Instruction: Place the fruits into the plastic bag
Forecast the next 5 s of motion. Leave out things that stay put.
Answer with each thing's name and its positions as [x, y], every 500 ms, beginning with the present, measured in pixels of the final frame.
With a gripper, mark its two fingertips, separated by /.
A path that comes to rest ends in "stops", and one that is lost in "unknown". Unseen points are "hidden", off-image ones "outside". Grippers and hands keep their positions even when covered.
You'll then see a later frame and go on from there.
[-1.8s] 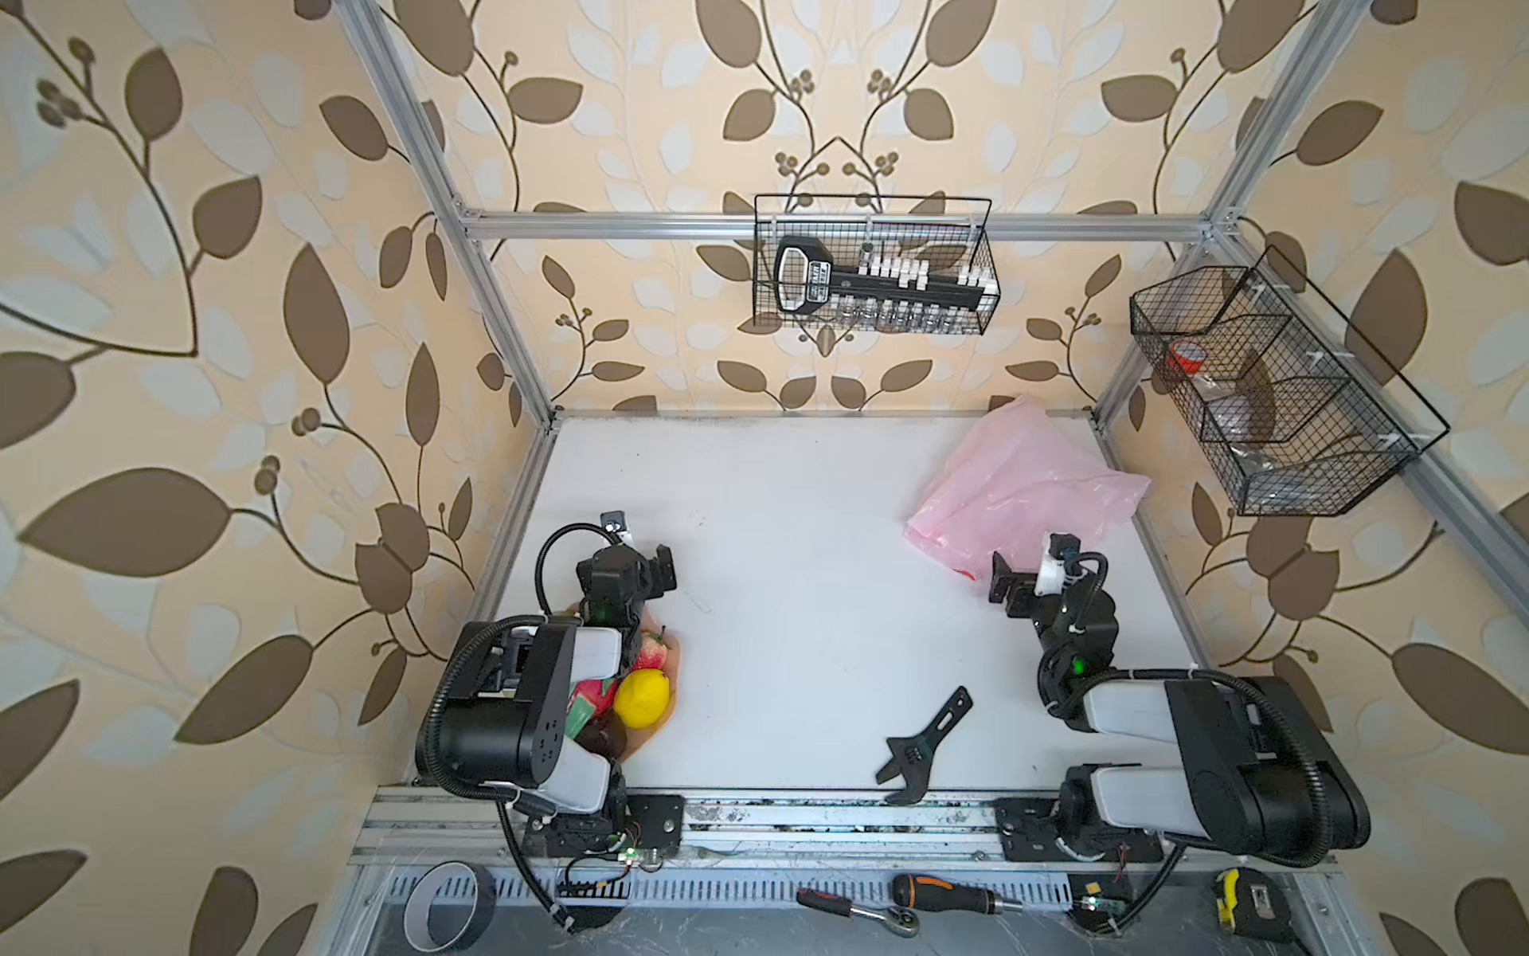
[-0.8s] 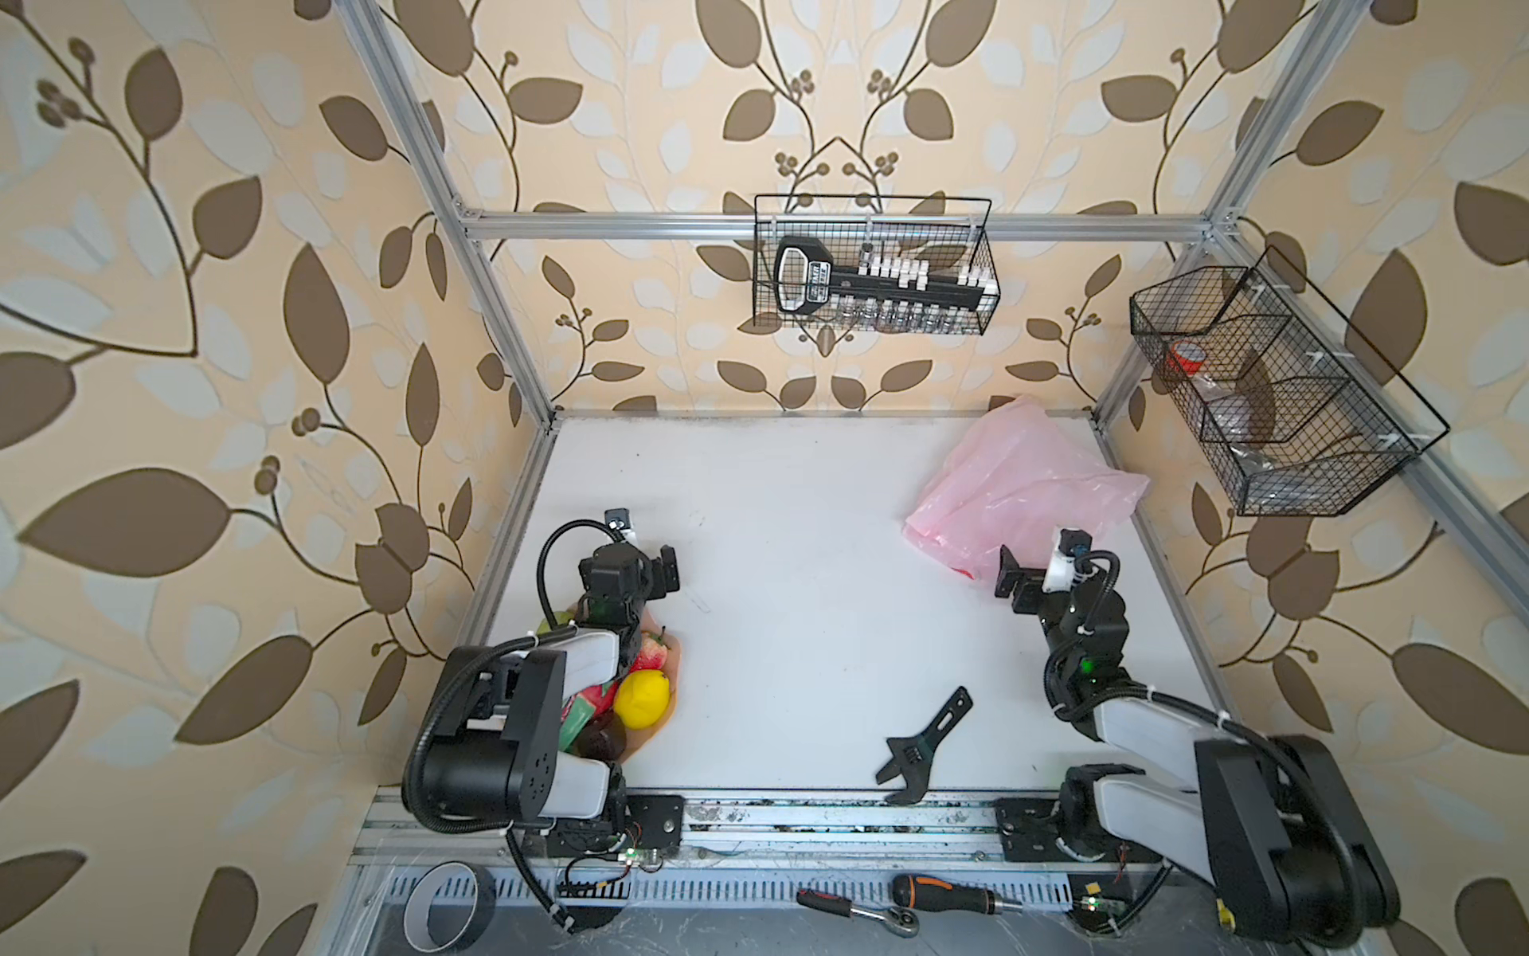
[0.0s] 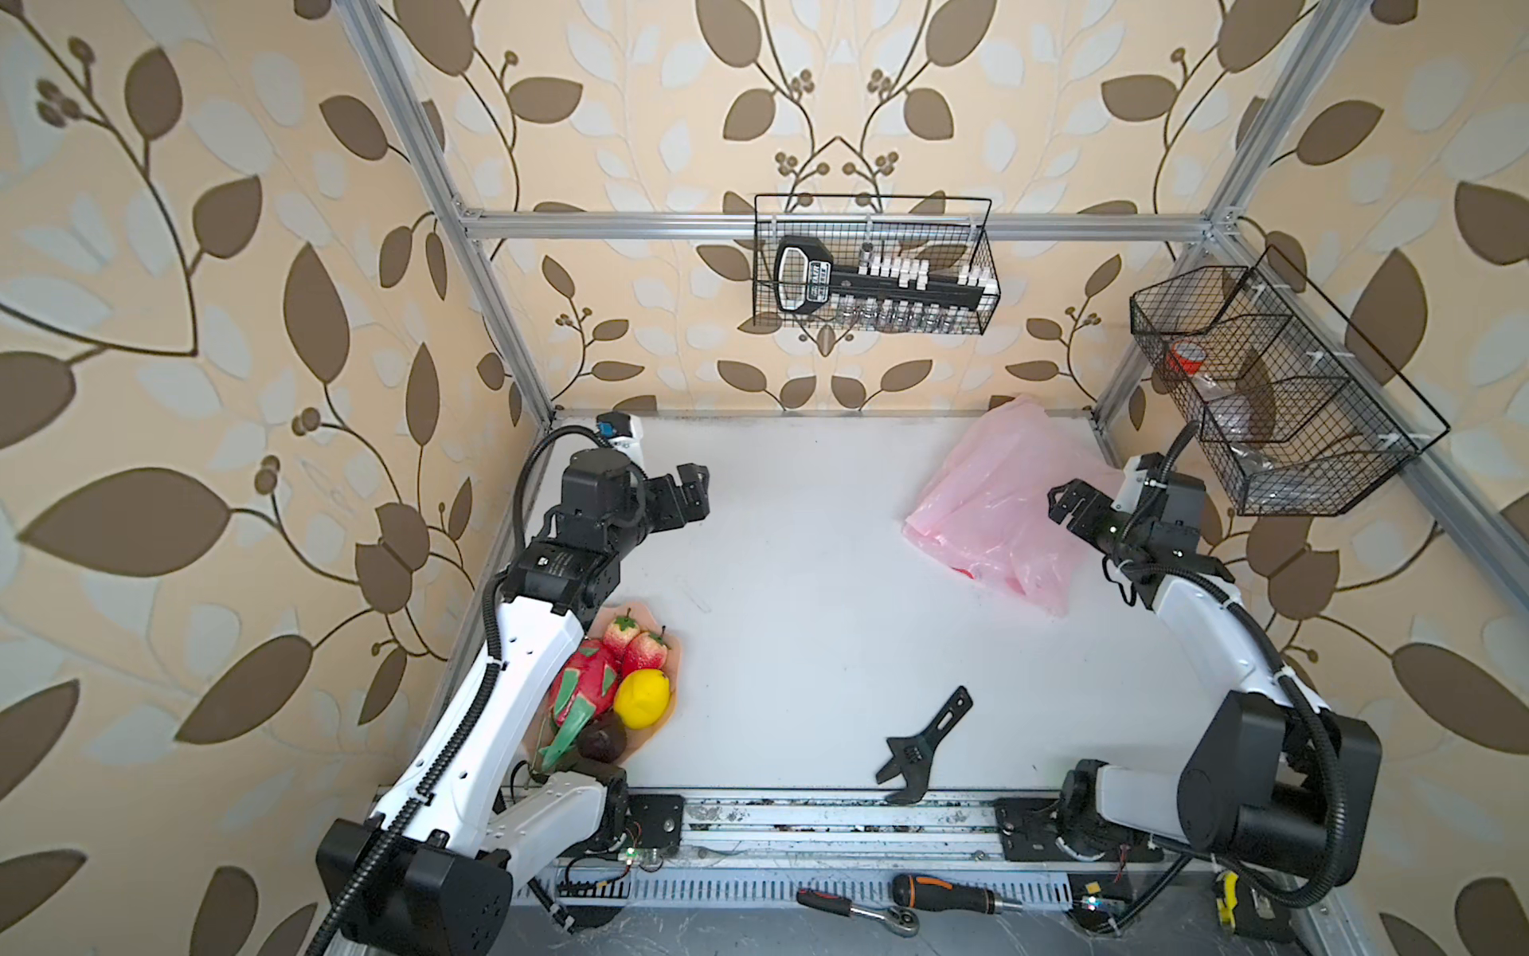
pink plastic bag: [1020, 504] [1002, 507] [968, 514] [851, 552] [827, 550] [832, 548] [838, 539] [846, 526] stops
robot's left gripper: [642, 485]/[702, 472] [765, 550]/[818, 538] [777, 565]/[823, 539] [752, 566]/[801, 531] [730, 598]/[776, 555] [739, 631]/[781, 586] [750, 603]/[791, 574] [737, 586]/[774, 569] [734, 546]/[771, 536] [727, 545]/[767, 538] [723, 527]/[768, 519]
robot's right gripper: [1053, 492]/[1102, 523] [1038, 532]/[1068, 557] [982, 551]/[983, 553] [884, 562]/[898, 594] [926, 513]/[963, 539] [902, 471]/[948, 472] [865, 462]/[897, 461] [854, 441]/[886, 439] [863, 472]/[883, 475] [877, 465]/[878, 465] [902, 437]/[912, 440]

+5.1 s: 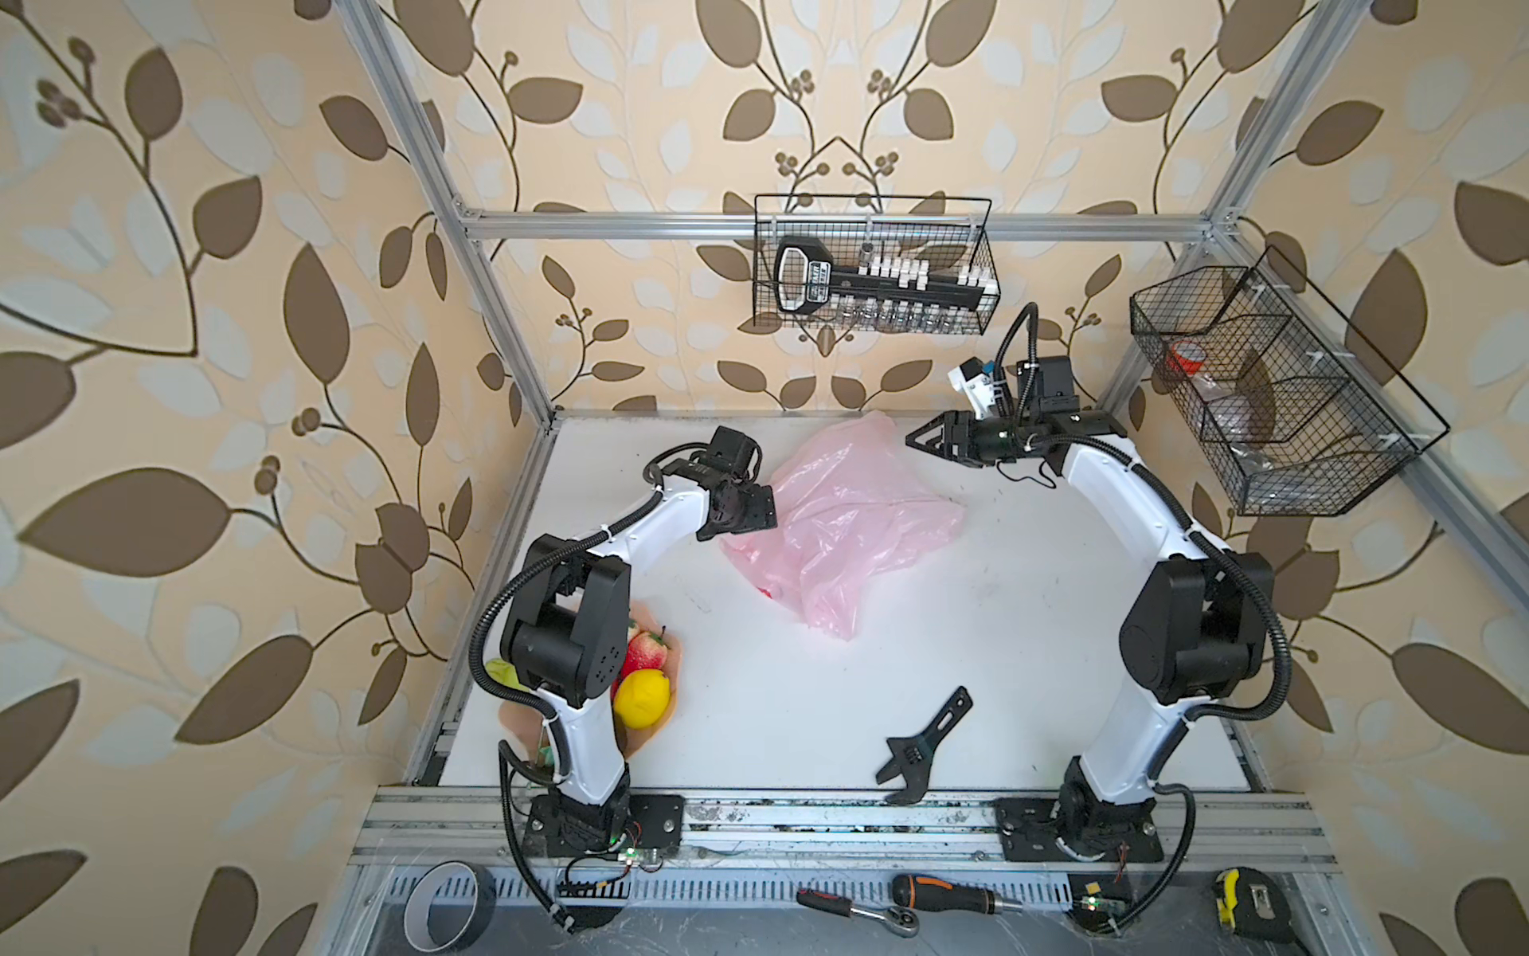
pink plastic bag: [841, 519] [843, 519] [850, 518] [860, 515] [916, 474] [968, 475] [867, 531] [863, 562] [851, 581] stops
robot's left gripper: [723, 525]/[770, 516] [735, 548]/[783, 523] [749, 576]/[790, 545] [750, 574]/[791, 546] [740, 533]/[785, 501] [679, 547]/[726, 508] [652, 594]/[703, 554] [653, 604]/[704, 564] [645, 614]/[704, 580] [643, 607]/[708, 585] [652, 595]/[715, 577]
robot's right gripper: [908, 439]/[925, 444] [904, 462]/[931, 471] [884, 478]/[903, 485] [903, 465]/[904, 466] [938, 418]/[940, 418] [903, 451]/[905, 450] [817, 604]/[818, 602] [816, 656]/[849, 627] [806, 635]/[860, 608] [855, 613]/[913, 598] [831, 624]/[884, 596]

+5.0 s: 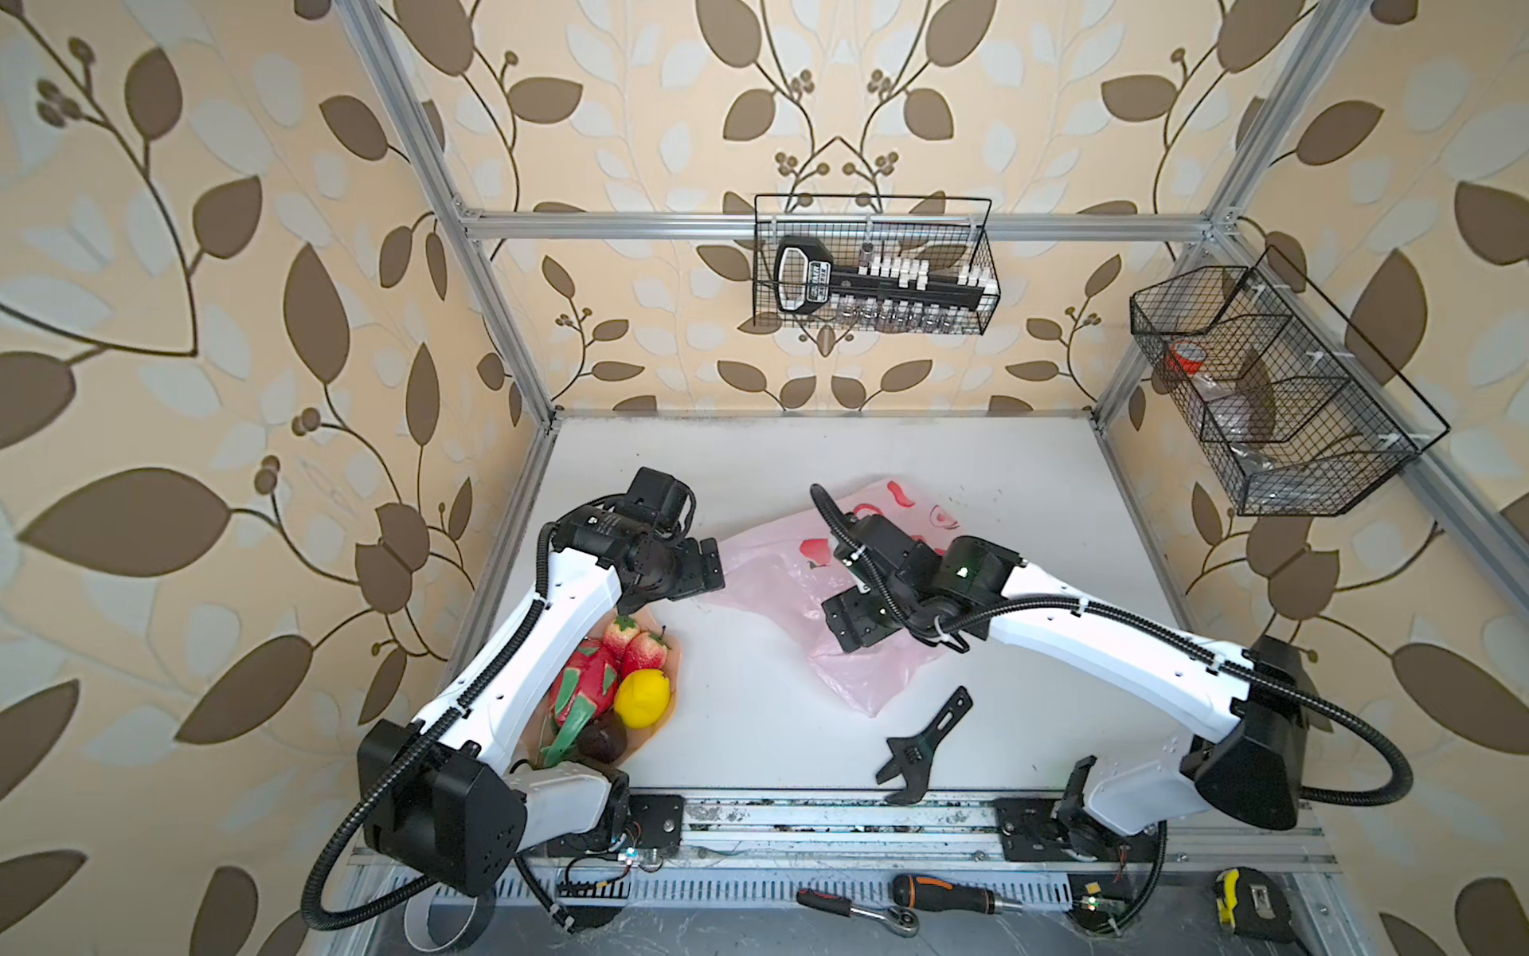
pink plastic bag: [851, 581] [860, 581] [863, 581] [877, 572] [859, 557] [866, 586] [873, 602] [880, 602] stops
robot's left gripper: [652, 595]/[715, 577] [683, 584]/[732, 564] [691, 589]/[732, 571] [690, 590]/[731, 570] [688, 591]/[732, 561] [749, 574]/[795, 576] [793, 580]/[834, 600] [813, 611]/[849, 634] [833, 649]/[844, 659] [830, 612]/[831, 613] [831, 629]/[832, 630]
robot's right gripper: [831, 624]/[884, 596] [797, 618]/[847, 583] [803, 599]/[847, 569] [858, 531]/[860, 530] [883, 482]/[885, 482] [860, 513]/[862, 512] [861, 512]/[863, 511] [862, 508]/[864, 507] [869, 498]/[871, 498] [877, 499]/[883, 499] [867, 499]/[918, 497]

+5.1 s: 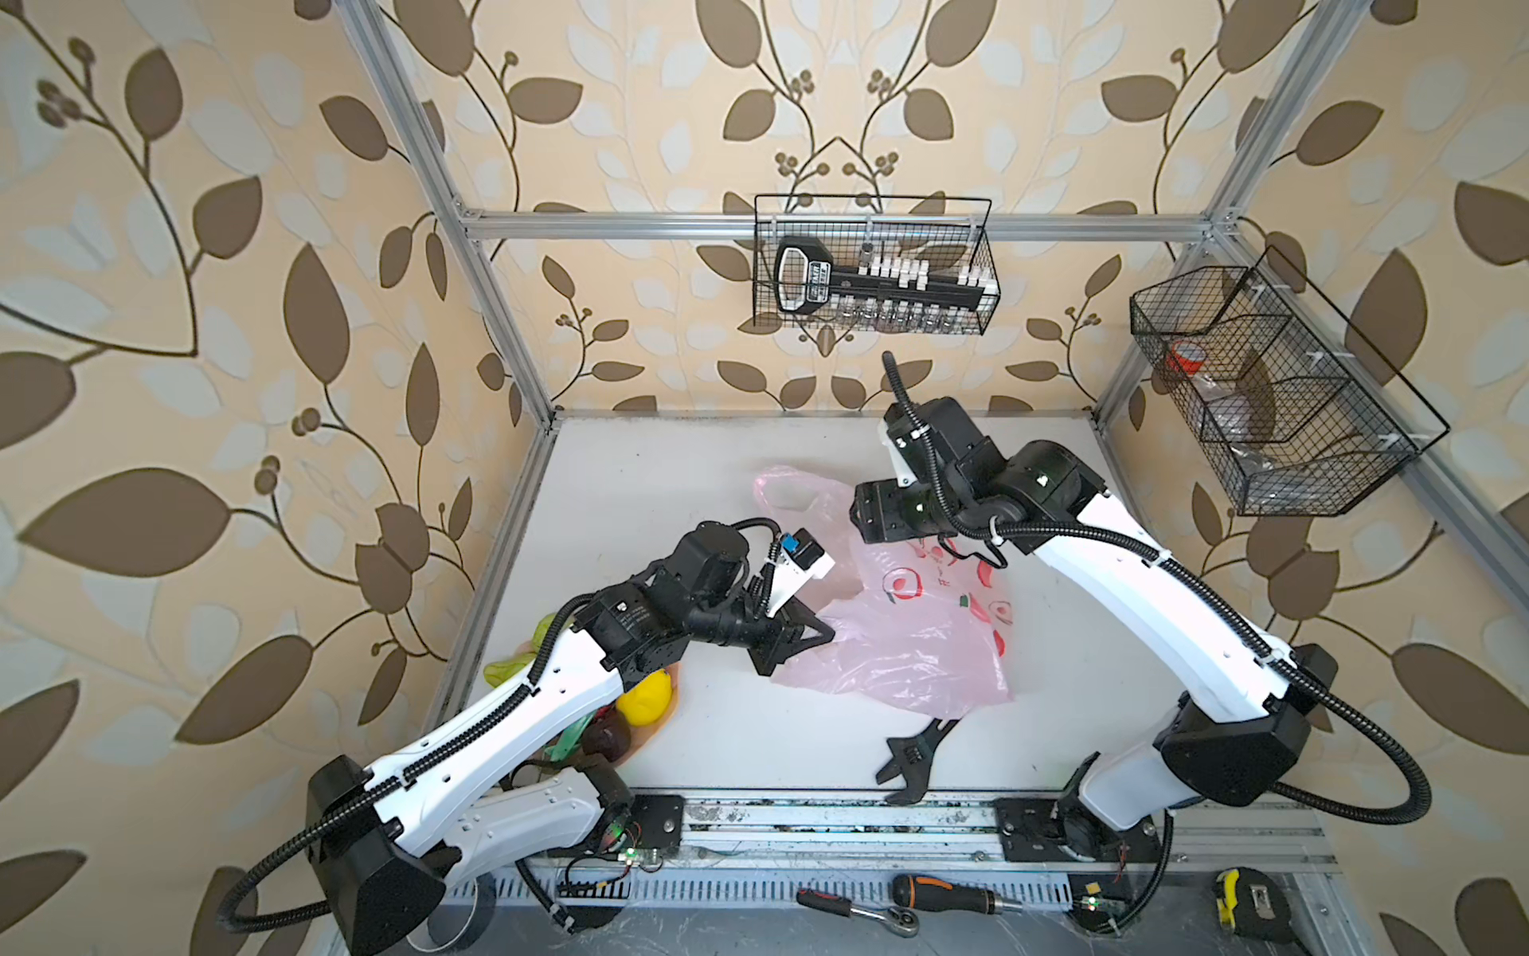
robot's left gripper: [832, 634]/[833, 635] [836, 643]/[836, 644] [839, 649]/[839, 650] [834, 649]/[841, 661] [775, 628]/[824, 655] [671, 616]/[740, 601] [678, 614]/[726, 612] [680, 633]/[714, 635] [675, 649]/[699, 651] [676, 648]/[683, 649] [676, 649]/[679, 650]
robot's right gripper: [854, 514]/[908, 507] [836, 560]/[890, 543] [861, 551]/[902, 534] [882, 535]/[885, 535] [895, 528]/[897, 528] [897, 523]/[900, 523] [899, 518]/[902, 518] [910, 518]/[913, 518] [926, 521]/[928, 521] stops

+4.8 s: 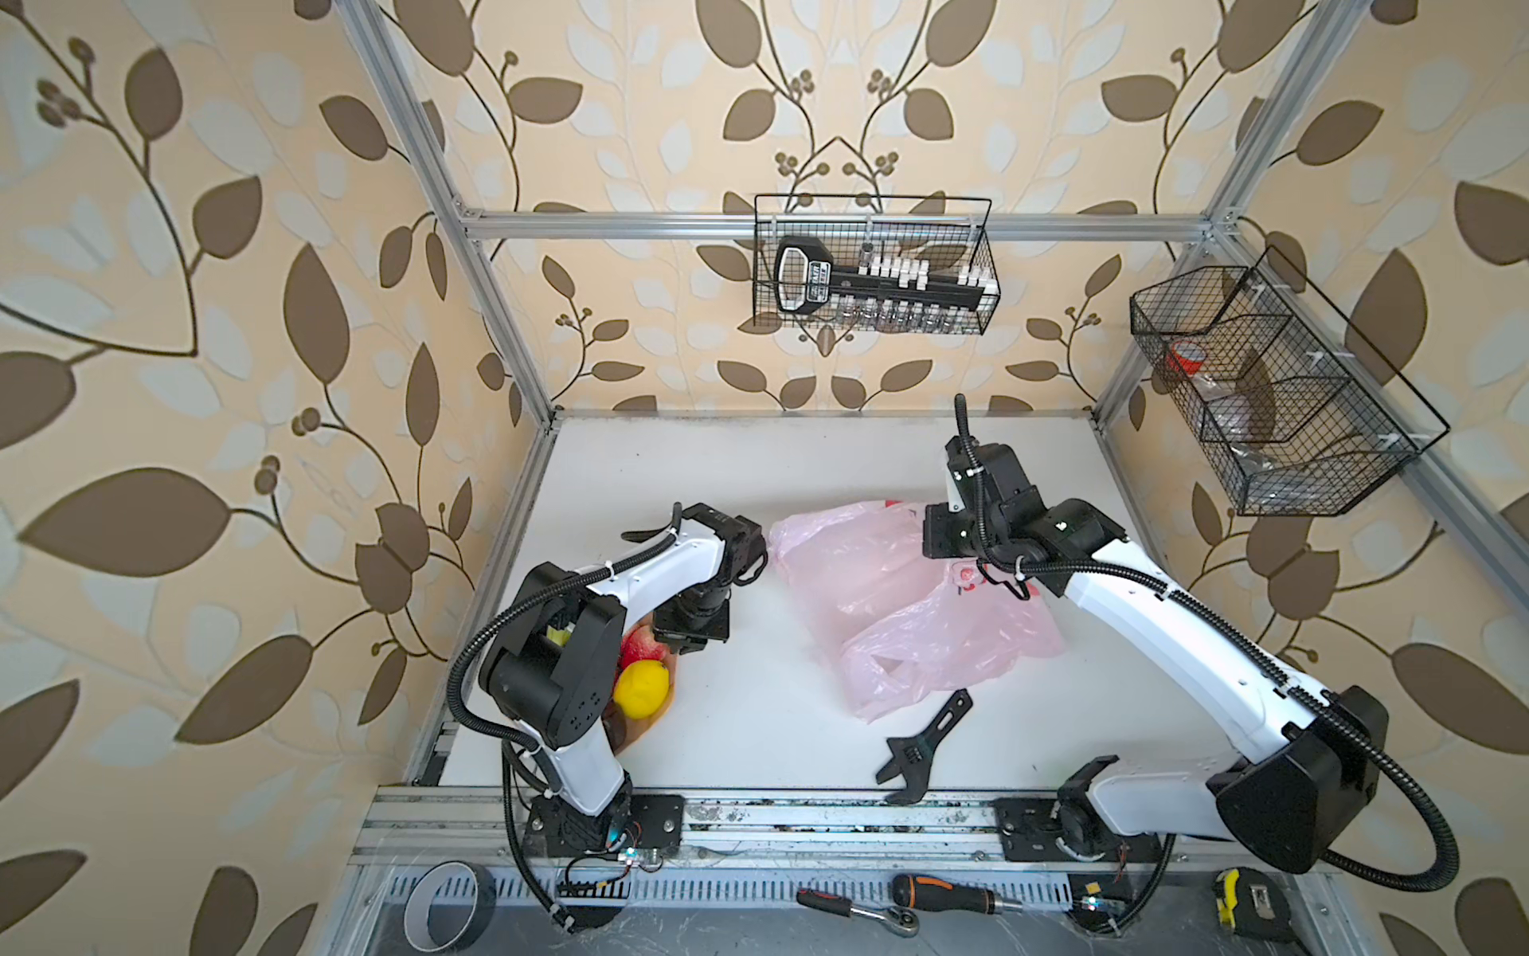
peach-colored bowl of fruit: [590, 676] [603, 658] [633, 642] [665, 633] [678, 629] stops
robot's left gripper: [675, 651]/[679, 651] [686, 640]/[687, 640] [720, 631]/[721, 631] [754, 631]/[755, 631] [752, 628]/[777, 633] [737, 606]/[790, 608] [617, 582]/[684, 549] [582, 619]/[634, 569] [598, 625]/[645, 577] stops

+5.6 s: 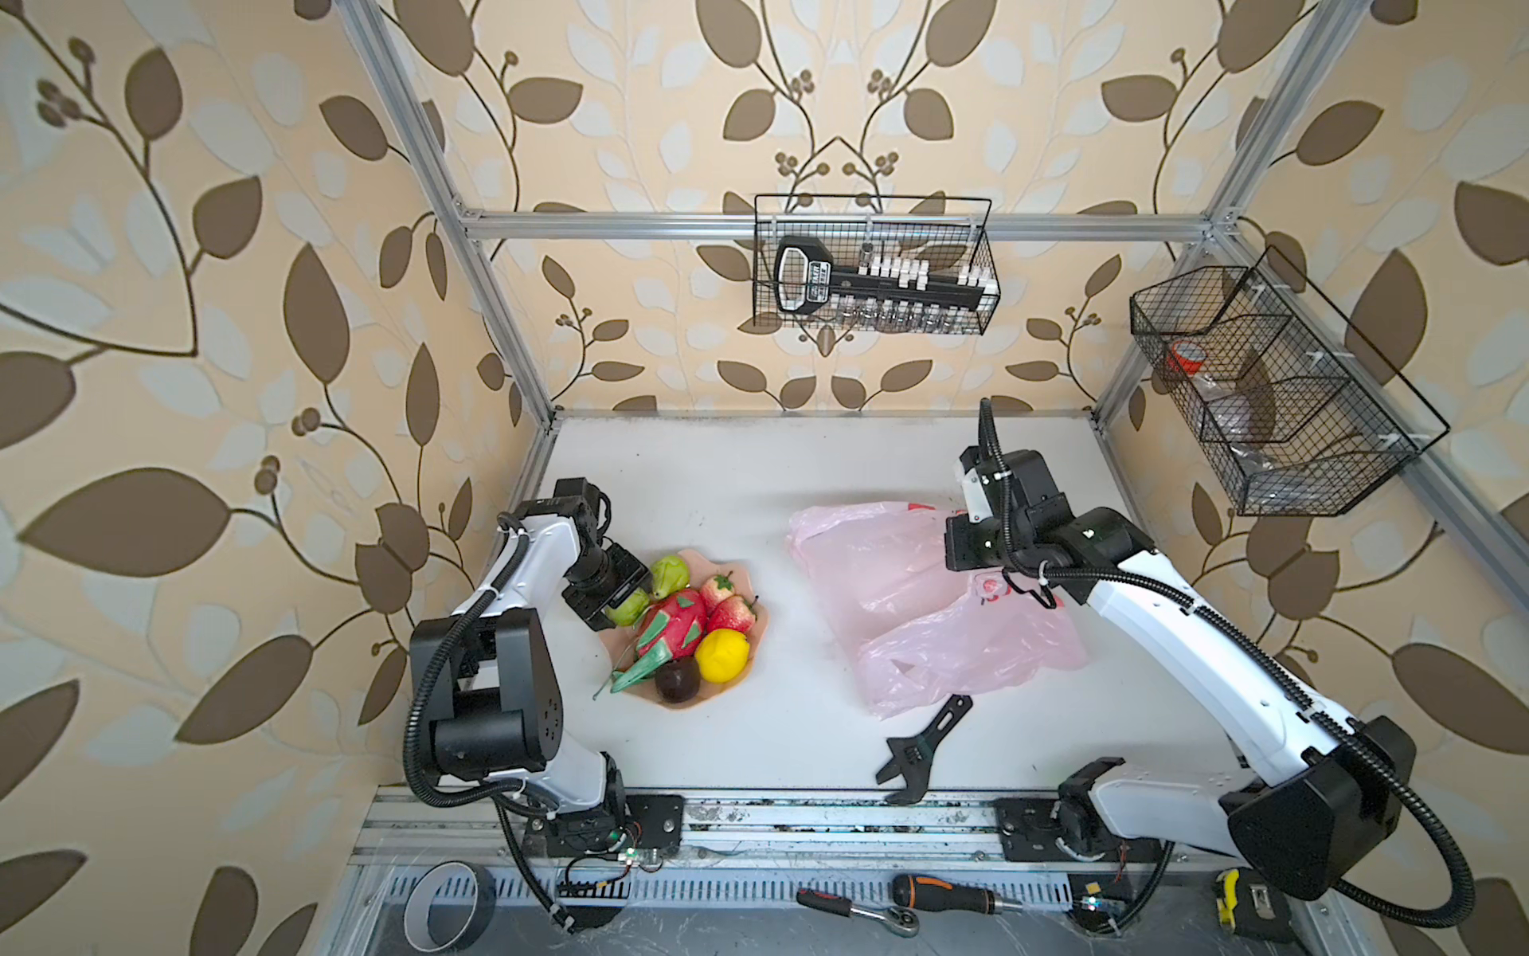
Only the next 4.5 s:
green pear: [626, 605] [626, 609] [626, 612] [627, 612] [627, 609] [646, 573] [737, 560] [794, 568] [834, 589] [879, 594]
robot's left gripper: [616, 623]/[646, 592] [615, 627]/[642, 598] [616, 632]/[643, 602] [618, 631]/[643, 602] [620, 631]/[646, 602] [636, 582]/[666, 557] [731, 573]/[759, 558] [796, 586]/[818, 570] [830, 605]/[854, 590] [879, 616]/[905, 604]

